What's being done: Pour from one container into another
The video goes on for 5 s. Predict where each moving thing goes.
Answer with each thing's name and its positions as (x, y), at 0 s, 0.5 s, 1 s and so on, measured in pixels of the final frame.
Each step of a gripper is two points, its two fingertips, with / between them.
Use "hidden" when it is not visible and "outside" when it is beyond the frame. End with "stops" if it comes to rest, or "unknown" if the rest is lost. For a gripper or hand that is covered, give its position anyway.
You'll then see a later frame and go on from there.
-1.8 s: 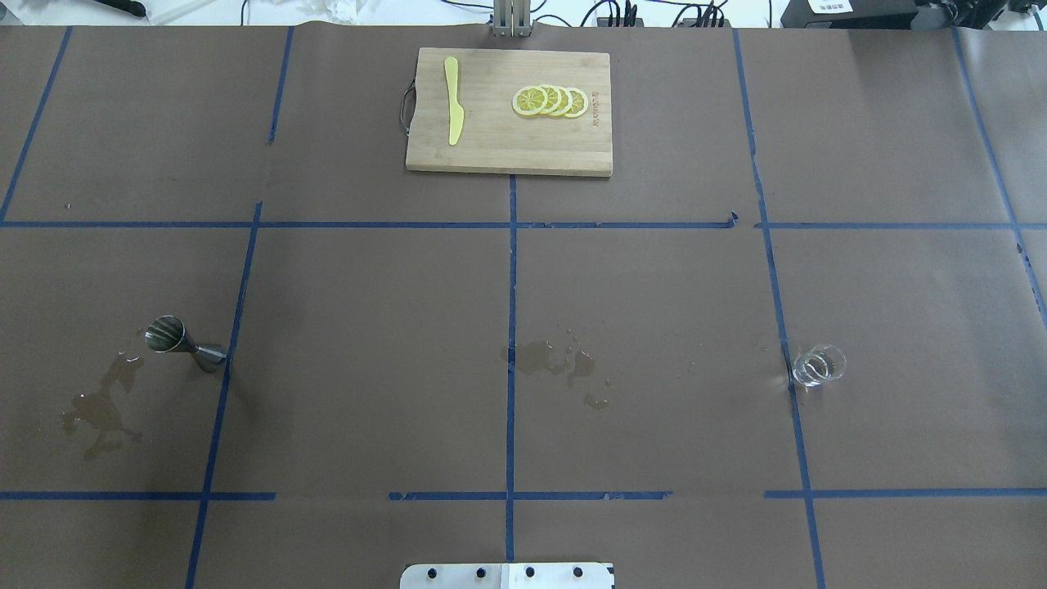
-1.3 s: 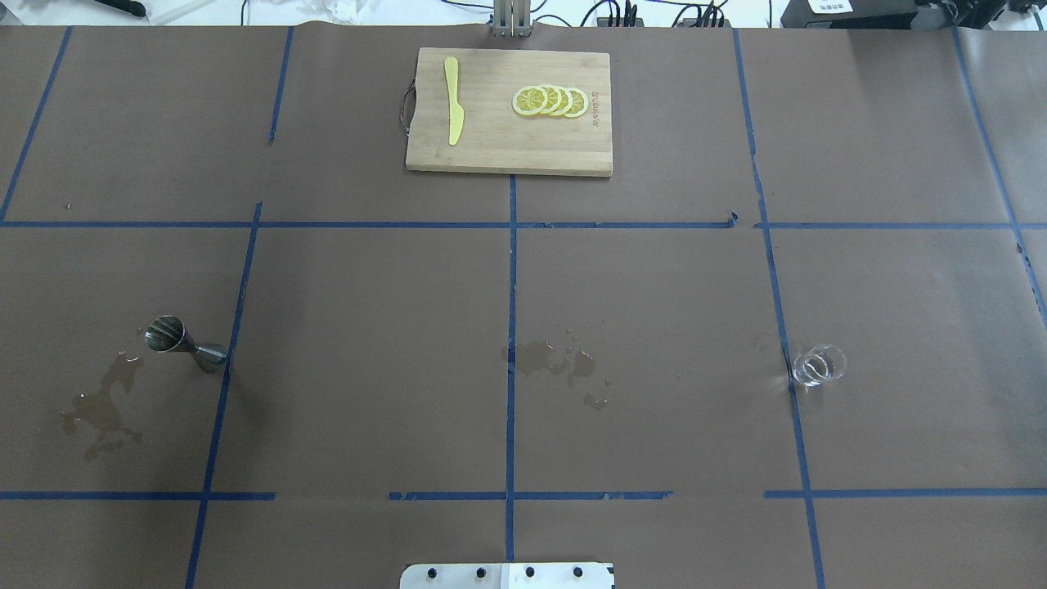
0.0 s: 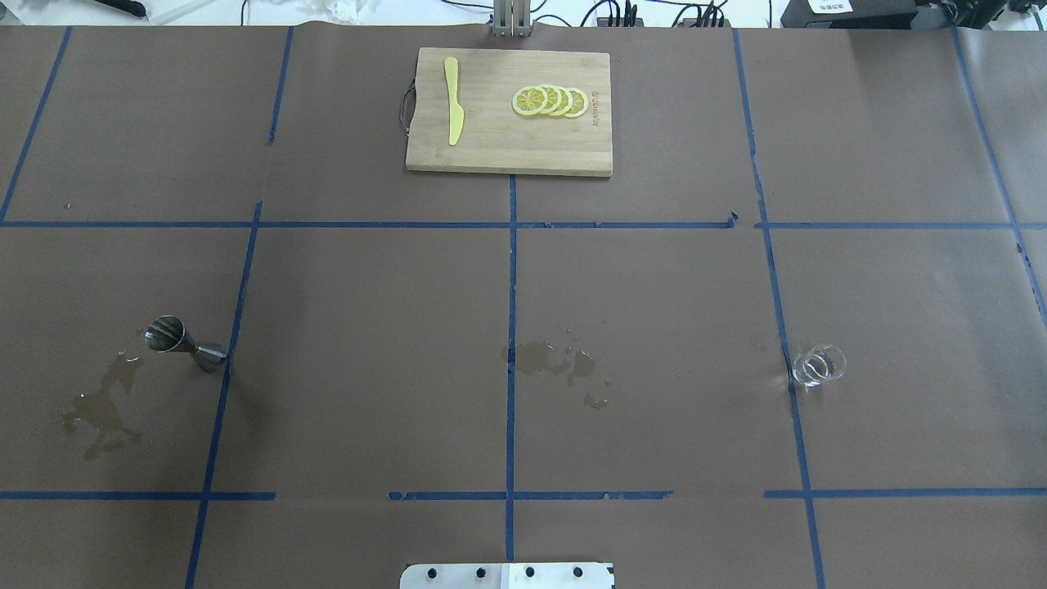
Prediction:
robot's left gripper: outside outside outside (1, 208)/(46, 227) (99, 254)/(151, 269) (98, 302)/(153, 317) (89, 343)/(150, 354) (122, 360)/(179, 369) (152, 366)/(204, 374) (146, 357)/(198, 364) (151, 351)/(202, 357)

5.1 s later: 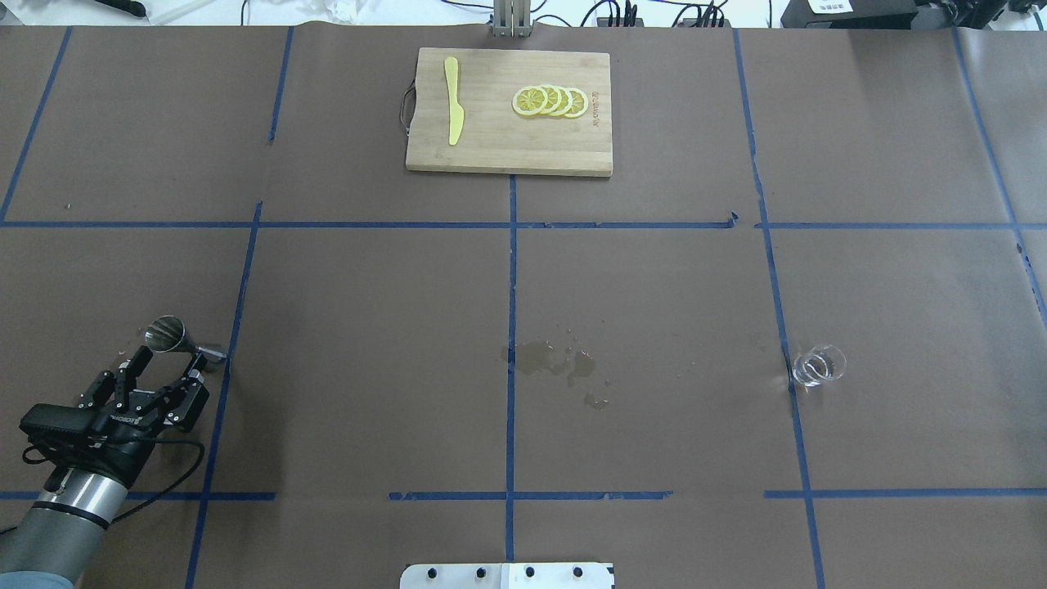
steel double jigger: (185, 342) (185, 342) (185, 342) (177, 332) (173, 315) (173, 278) (188, 259) (228, 252) (256, 238) (264, 235) (266, 235)
robot's left gripper: (153, 349)/(204, 355) (182, 325)/(235, 332) (172, 320)/(221, 327) (182, 320)/(206, 323) (195, 314)/(207, 317) (196, 270)/(209, 274) (220, 246)/(232, 252) (257, 240)/(269, 247) (285, 225)/(296, 232) stops
robot's right gripper: outside outside outside outside outside outside outside (944, 196)/(997, 177) (825, 217)/(883, 208) (748, 259)/(813, 253) (732, 316)/(801, 311)

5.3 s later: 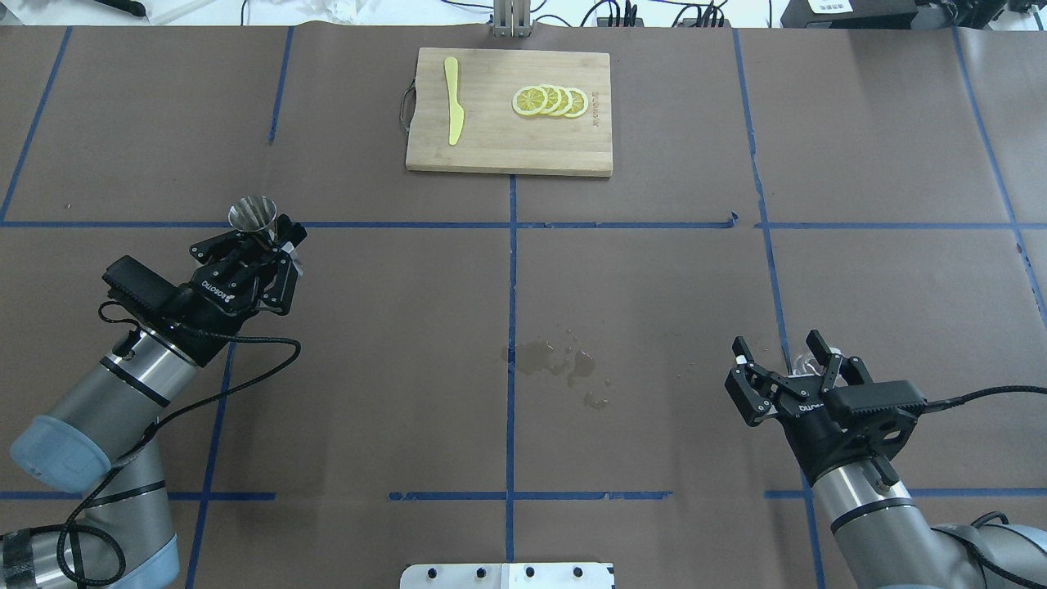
robot's right gripper: (738, 340)/(807, 334) (744, 364)/(813, 356) (752, 368)/(820, 360) (773, 368)/(837, 363) (792, 367)/(855, 363) (799, 370)/(862, 366) (802, 373)/(865, 369) (798, 376)/(860, 371) (793, 379)/(855, 375) (793, 378)/(854, 373) (790, 371)/(852, 367)

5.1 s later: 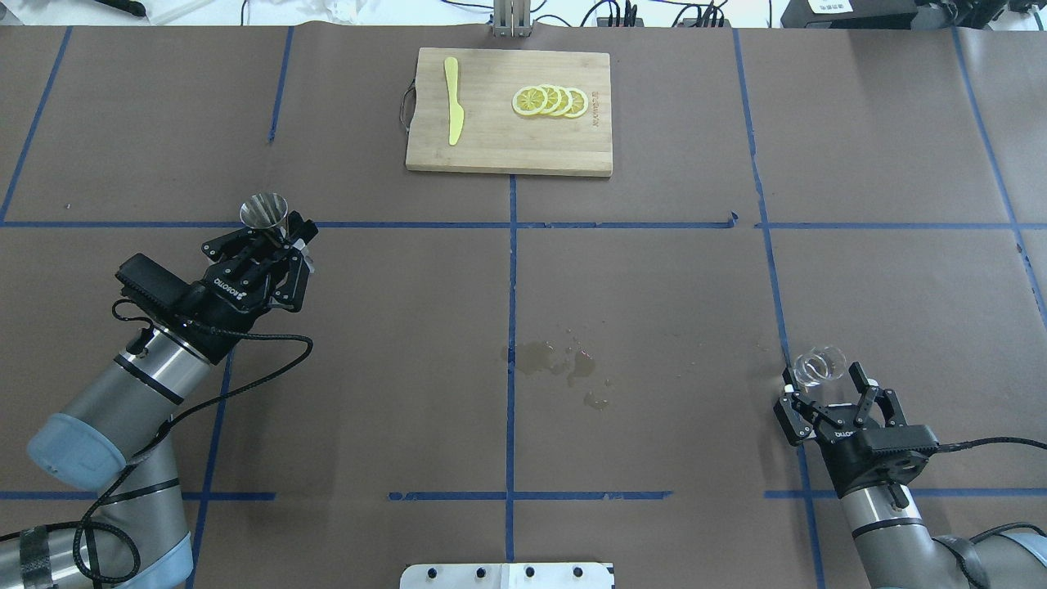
steel double jigger: (280, 231) (280, 231) (280, 231) (280, 231) (280, 231) (298, 232) (356, 236) (424, 237) (469, 241) (494, 245) (511, 247)
small clear glass measuring cup: (818, 365) (818, 365) (817, 364) (814, 355) (804, 336) (749, 309) (696, 293) (658, 283) (624, 270) (604, 254) (594, 237)
robot's left gripper: (302, 218)/(314, 225) (303, 219)/(315, 226) (304, 219)/(315, 226) (304, 218)/(315, 225) (305, 218)/(317, 225) (319, 220)/(331, 227) (379, 225)/(390, 233) (443, 228)/(453, 238) (493, 232)/(503, 243) (518, 248)/(527, 260) (537, 249)/(545, 260)
robot's right gripper: (788, 370)/(850, 366) (781, 368)/(842, 365) (791, 363)/(831, 360) (796, 358)/(830, 355) (784, 331)/(820, 327) (721, 303)/(759, 299) (668, 290)/(708, 282) (632, 282)/(674, 272) (588, 269)/(633, 257) (581, 247)/(626, 232) (566, 226)/(612, 210)

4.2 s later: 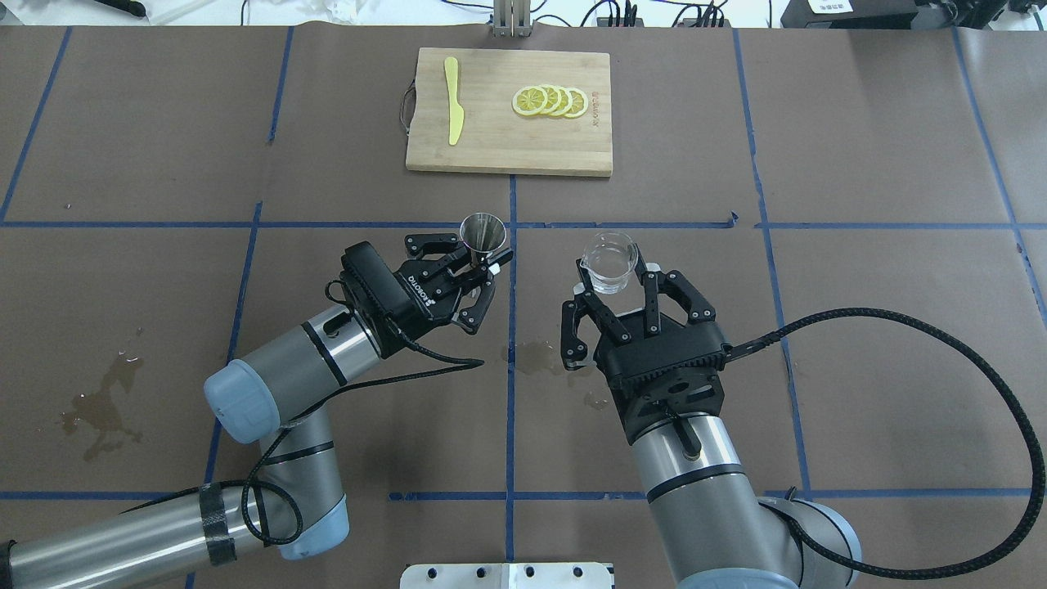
steel double jigger: (484, 244) (501, 246) (518, 248) (533, 251) (537, 257) (542, 256) (545, 257) (547, 262) stops
small clear glass measuring cup: (610, 263) (600, 247) (589, 230) (580, 216) (579, 215) (578, 218) stops
robot's left gripper: (503, 241)/(512, 253) (528, 248)/(537, 259) (545, 250)/(553, 261) (550, 253)/(559, 265) (555, 259)/(563, 271) (559, 259)/(568, 270) (562, 260)/(570, 271) (564, 266)/(573, 277) stops
robot's right gripper: (582, 260)/(627, 247) (575, 236)/(620, 221) (562, 221)/(608, 205) (556, 216)/(602, 198) (557, 216)/(601, 197) (558, 220)/(601, 200) (560, 224)/(601, 202) (562, 225)/(602, 202) (565, 228)/(603, 204) stops

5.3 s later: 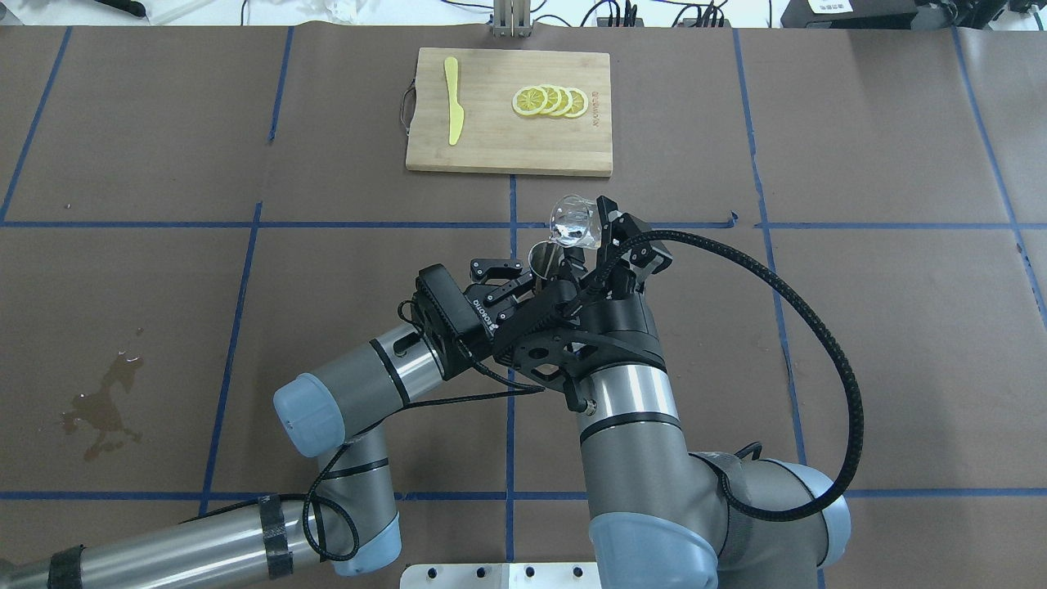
steel double jigger: (548, 265) (547, 268) (546, 269) (545, 270) (545, 270) (544, 269) (538, 261) (510, 250) (408, 251) (278, 257) (170, 262)
small clear glass measuring cup: (576, 223) (576, 224) (577, 222) (579, 219) (578, 220) (576, 221) (584, 213) (628, 223) (674, 233) (719, 241) (756, 247)
robot's left gripper: (565, 269)/(573, 281) (564, 271)/(572, 282) (564, 274)/(572, 285) (563, 273)/(572, 284) (563, 272)/(572, 283) (563, 271)/(572, 283) (558, 261)/(567, 272) (533, 244)/(543, 255) (466, 219)/(477, 229) (341, 228)/(353, 236) (150, 254)/(162, 263)
robot's right gripper: (571, 229)/(602, 201) (573, 231)/(601, 202) (575, 228)/(602, 198) (577, 225)/(604, 195) (577, 225)/(604, 195) (570, 229)/(602, 201) (563, 213)/(607, 192) (593, 218)/(640, 206) (681, 239)/(723, 231) (724, 244)/(764, 238) (729, 247)/(768, 241)

